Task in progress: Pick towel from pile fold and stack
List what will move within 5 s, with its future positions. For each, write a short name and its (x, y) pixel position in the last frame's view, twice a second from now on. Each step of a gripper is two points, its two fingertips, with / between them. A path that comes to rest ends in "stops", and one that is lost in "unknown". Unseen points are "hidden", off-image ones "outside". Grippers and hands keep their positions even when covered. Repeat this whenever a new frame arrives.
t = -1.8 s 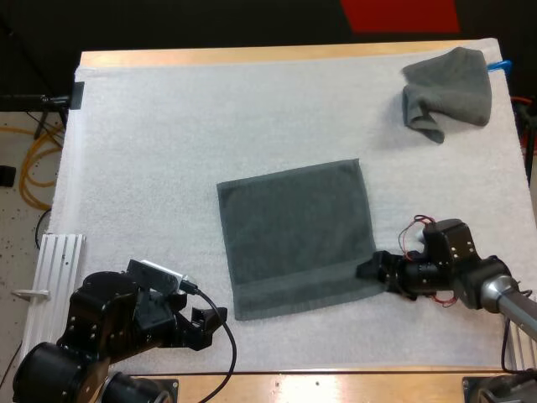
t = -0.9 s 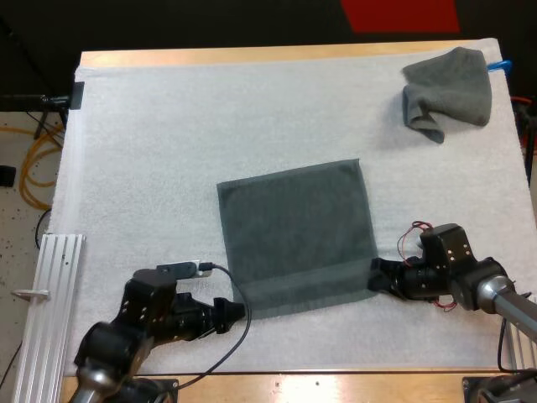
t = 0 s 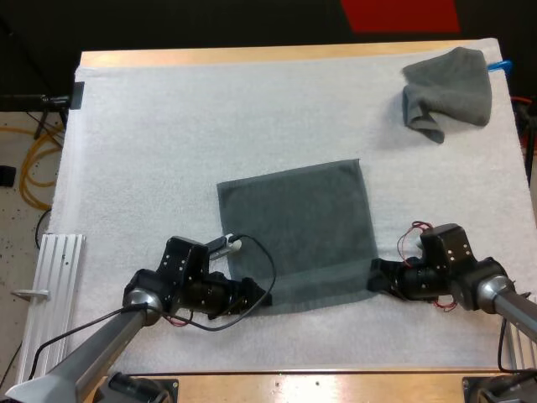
dark gray towel: (298, 239) (299, 243) (298, 252) (292, 229) stops
robot's left gripper: (252, 308)/(276, 295) (260, 313)/(261, 312) (253, 314)/(254, 313) (238, 255)/(238, 255) (248, 249)/(248, 248) (243, 241)/(252, 235) (243, 195)/(252, 193) (230, 174)/(241, 180) (185, 218)/(218, 233) (169, 258)/(206, 267) (170, 258)/(207, 268)
robot's right gripper: (375, 284)/(375, 284) (370, 285)/(371, 285) (376, 281)/(376, 281) (357, 239)/(357, 239) (359, 230)/(360, 230) (341, 213)/(362, 221) (331, 175)/(356, 173) (330, 160)/(360, 147) (373, 185)/(411, 167) (390, 205)/(429, 191) (388, 200)/(417, 198)

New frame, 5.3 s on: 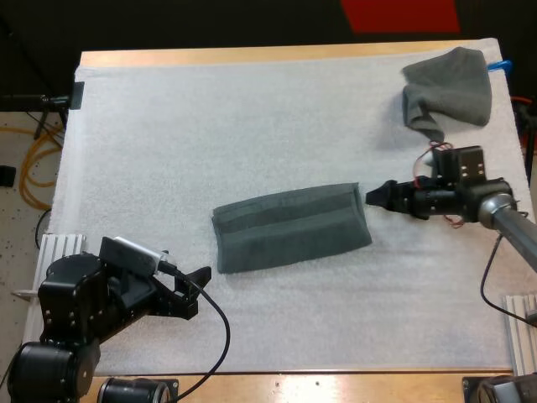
dark gray towel: (291, 228) (291, 228) (292, 229) (346, 224) (347, 225) (336, 227) (332, 227) stops
robot's left gripper: (170, 258)/(207, 268) (172, 259)/(208, 269) (172, 259)/(208, 269) (172, 259)/(208, 269) (172, 259)/(208, 269) (172, 259)/(208, 269) (172, 259)/(208, 269) (172, 259)/(208, 269) (200, 244)/(233, 246) (268, 219)/(301, 214) (289, 239)/(317, 230)
robot's right gripper: (374, 202)/(399, 198) (342, 211)/(365, 208) (354, 218)/(355, 218) (406, 210)/(406, 210) (393, 212)/(394, 212) (332, 223)/(332, 223) (311, 220)/(324, 219) (302, 217)/(323, 212) (345, 202)/(373, 179) (390, 232)/(423, 206) (401, 235)/(435, 211)

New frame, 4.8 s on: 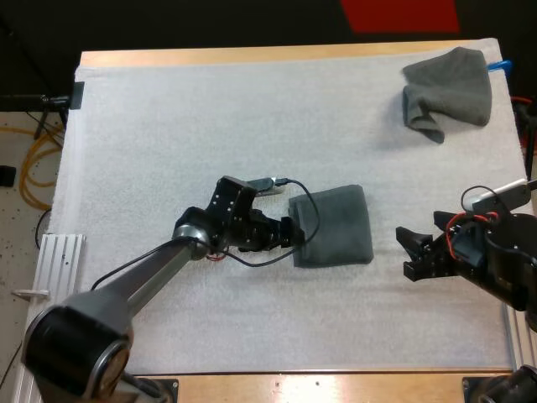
dark gray towel: (331, 228) (331, 228) (335, 228) (264, 228) (201, 225) (149, 220) (143, 222) stops
robot's left gripper: (281, 238)/(311, 229) (302, 240)/(330, 232) (323, 244)/(345, 239) (287, 245)/(288, 245) (164, 226)/(165, 226) (124, 215)/(128, 214) (91, 205)/(117, 204) (100, 171)/(129, 168) (127, 174)/(157, 178) (109, 197)/(142, 204) (74, 259)/(113, 267)
robot's right gripper: (400, 234)/(435, 210) (401, 236)/(435, 212) (401, 236)/(435, 212) (401, 236)/(435, 212) (401, 236)/(435, 212) (401, 236)/(435, 212) (401, 235)/(436, 213) (401, 235)/(436, 213) (432, 211)/(471, 195) (495, 219)/outside (527, 256)/outside

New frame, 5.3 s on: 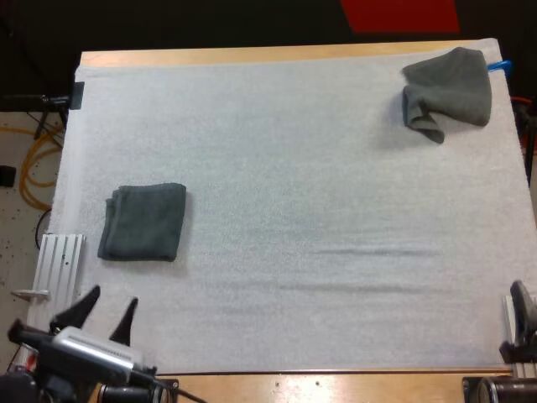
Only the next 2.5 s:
robot's left gripper: (94, 296)/(129, 306) (106, 353)/(139, 362) (117, 328)/(148, 336) (128, 294)/(157, 299) stops
robot's right gripper: (515, 288)/outside (506, 316)/outside (506, 291)/outside (488, 287)/(534, 274) stops

